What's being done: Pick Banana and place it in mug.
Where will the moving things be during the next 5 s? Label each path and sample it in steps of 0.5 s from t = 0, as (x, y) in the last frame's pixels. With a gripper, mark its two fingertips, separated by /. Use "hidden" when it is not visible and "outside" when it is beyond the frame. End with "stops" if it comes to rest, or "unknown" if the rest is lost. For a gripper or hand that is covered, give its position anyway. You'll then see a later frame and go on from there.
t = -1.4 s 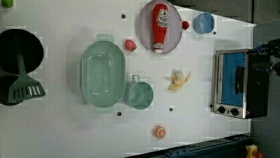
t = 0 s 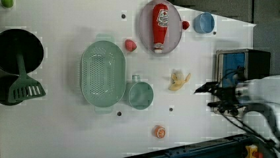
peeled toy banana: (178, 81) (178, 83) (178, 85) (175, 86) (176, 84) (179, 82) stops
black robot gripper: (195, 92)/(207, 105) (188, 88)/(195, 97) (181, 84)/(182, 88) (176, 82)/(177, 85) (178, 81)/(178, 83) (199, 82)/(199, 84) (227, 89)/(227, 91) (225, 89)/(225, 91) (178, 104)/(178, 107) (148, 105)/(148, 107) (157, 97)/(161, 103)

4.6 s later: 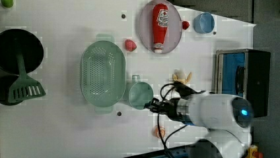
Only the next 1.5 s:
black robot gripper: (145, 105)/(144, 107) (159, 95)/(164, 103) (173, 86)/(184, 98) (184, 79)/(198, 95)

